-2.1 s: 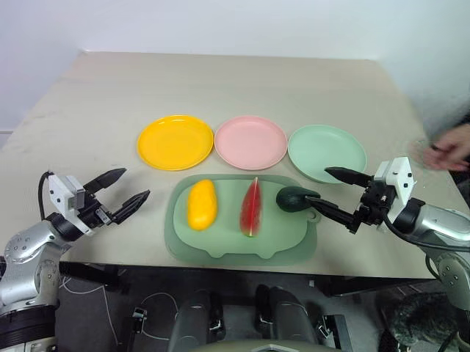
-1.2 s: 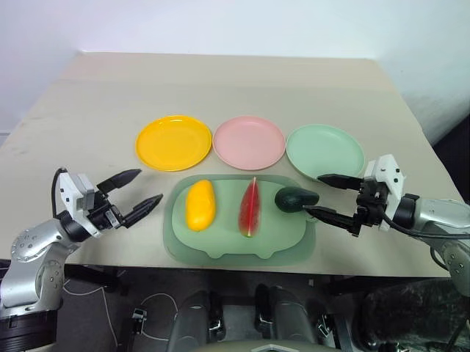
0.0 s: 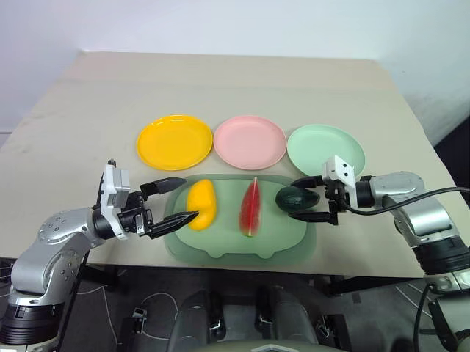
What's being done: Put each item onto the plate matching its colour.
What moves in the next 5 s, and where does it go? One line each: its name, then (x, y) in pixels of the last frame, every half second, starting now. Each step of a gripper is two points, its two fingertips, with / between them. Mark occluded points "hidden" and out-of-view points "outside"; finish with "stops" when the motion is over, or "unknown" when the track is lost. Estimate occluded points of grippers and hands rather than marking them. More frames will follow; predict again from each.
dark green avocado: (297, 199) (310, 184) (325, 165) (333, 153) (333, 153) (333, 153) (333, 153) (333, 153) (333, 153) (333, 153) hidden
watermelon slice: (250, 208) (250, 207) (249, 207) (249, 207) (249, 207) (249, 207) (251, 206) (262, 204) (265, 203) (259, 208) (253, 162)
left gripper: (187, 180)/(199, 213) (185, 181)/(197, 213) (183, 182)/(195, 213) (181, 181)/(193, 213) (183, 176)/(195, 208) (188, 172)/(199, 204) (190, 172)/(202, 204) (196, 165)/(209, 197) (197, 163)/(210, 194) (193, 163)/(205, 195) (184, 168)/(198, 199)
right gripper: (290, 184)/(288, 215) (301, 171)/(296, 196) (318, 154)/(308, 173) (334, 134)/(314, 153) (308, 158)/(287, 174) (267, 185)/(251, 198) (256, 192)/(242, 203) (266, 192)/(247, 212) (261, 192)/(241, 220) (254, 192)/(244, 221) (253, 155)/(236, 175)

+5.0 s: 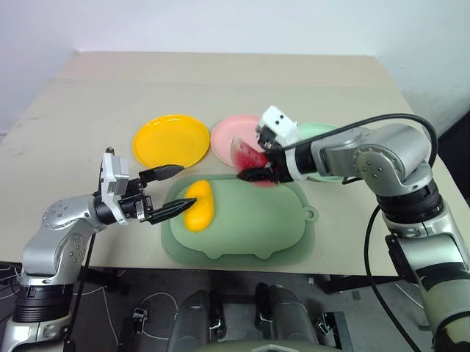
dark green avocado: hidden hidden hidden (323, 151) hidden (328, 151) (333, 153) stops
watermelon slice: (253, 162) (248, 133) (234, 139) (236, 137) (237, 139) (239, 140) (246, 141) stops
yellow mango: (199, 205) (192, 208) (189, 208) (190, 208) (191, 208) (193, 206) (199, 205) (205, 203) (211, 204) (217, 210) (197, 173)
left gripper: (184, 168)/(198, 199) (179, 171)/(193, 202) (175, 172)/(189, 202) (177, 166)/(192, 196) (170, 169)/(188, 197) (167, 171)/(189, 194) (174, 181)/(198, 195) (187, 184)/(208, 198) (202, 192)/(221, 207) (209, 196)/(231, 211) (186, 159)/(209, 174)
right gripper: (253, 155)/(236, 175) (240, 122)/(235, 144) (230, 121)/(221, 144) (243, 90)/(221, 107) (268, 131)/(248, 155) (264, 160)/(248, 190) (263, 161)/(249, 194) (267, 166)/(252, 197) (270, 166)/(255, 196) (275, 169)/(259, 197) (275, 173)/(260, 201)

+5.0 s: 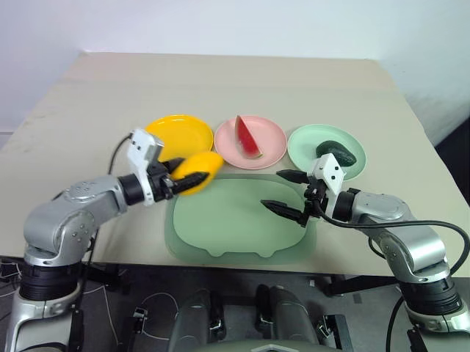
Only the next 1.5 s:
yellow mango: (197, 173) (167, 135) (170, 139) (167, 139)
left gripper: (186, 159)/(209, 174) (157, 128)/(180, 136) (157, 134)/(186, 144) (154, 120)/(181, 134)

